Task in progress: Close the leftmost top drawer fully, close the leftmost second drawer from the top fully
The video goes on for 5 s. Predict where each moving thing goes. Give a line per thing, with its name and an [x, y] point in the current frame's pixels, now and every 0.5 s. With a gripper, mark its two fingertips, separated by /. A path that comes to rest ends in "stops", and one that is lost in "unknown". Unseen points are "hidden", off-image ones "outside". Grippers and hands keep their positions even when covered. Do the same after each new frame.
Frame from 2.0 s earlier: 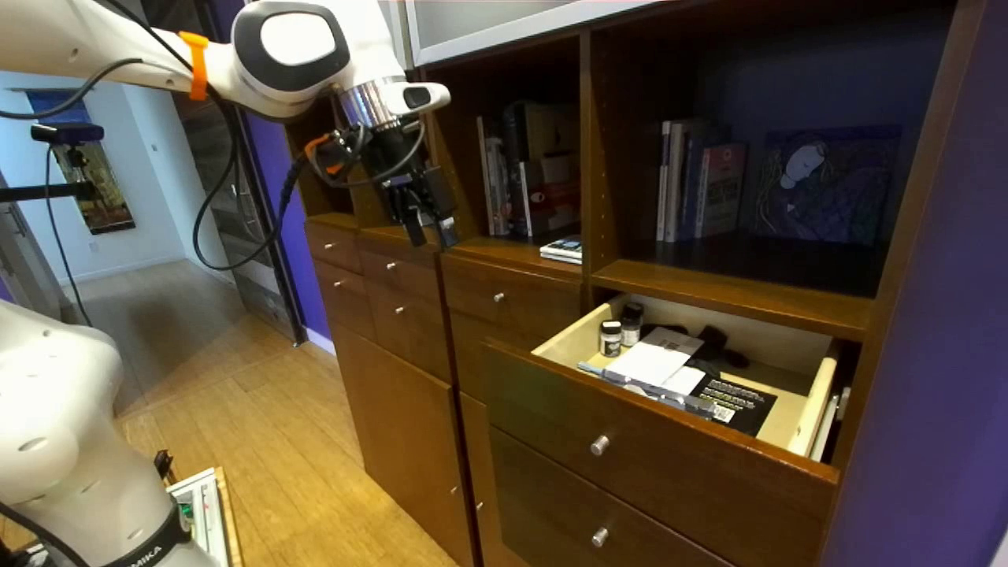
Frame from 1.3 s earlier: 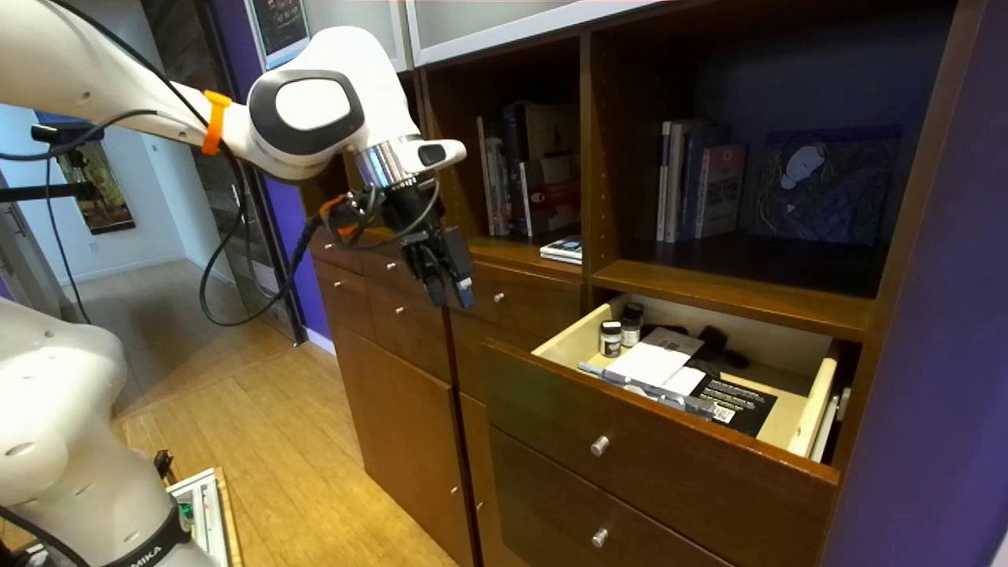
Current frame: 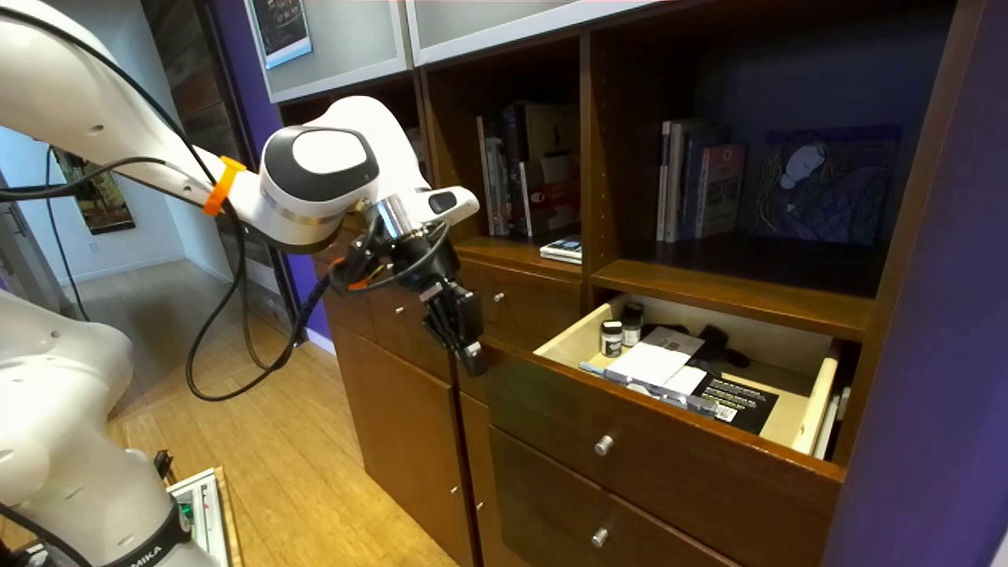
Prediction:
shallow wooden drawer: [671, 414] [680, 402] [690, 391] [700, 378] [711, 367] [716, 361] stops
gripper: [483, 372]/[482, 372] [512, 355]/[511, 355] [533, 351]/[533, 351] [558, 338]/[558, 338] [575, 322]/[575, 322] [582, 323]/[582, 323] [555, 363]/[555, 363] [518, 387]/[517, 387] [496, 407]/[496, 407] [482, 436]/[482, 436] [483, 450]/[482, 450]

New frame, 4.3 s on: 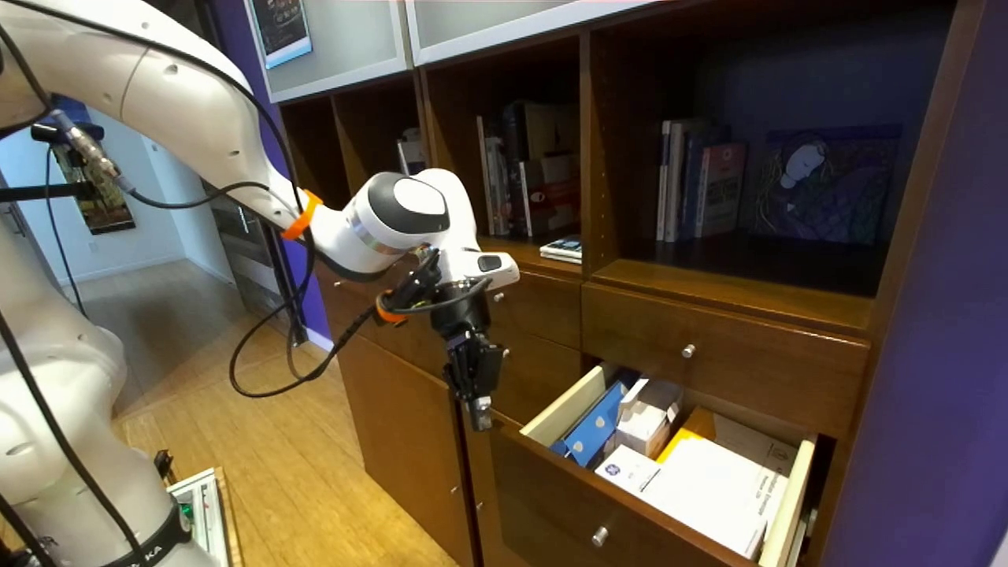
deep wooden drawer: [649, 495] [649, 494] [654, 491] [669, 481] [685, 471] [697, 462] [709, 450] stops
gripper: [487, 427]/[486, 427] [479, 448]/[479, 448] [496, 445]/[495, 445] [525, 425]/[525, 425] [560, 403]/[560, 403] [580, 391]/[580, 391] [589, 382]/[588, 382] [571, 390]/[570, 390] [512, 382]/[496, 374] [448, 304]/[420, 293] [399, 237]/[372, 226]

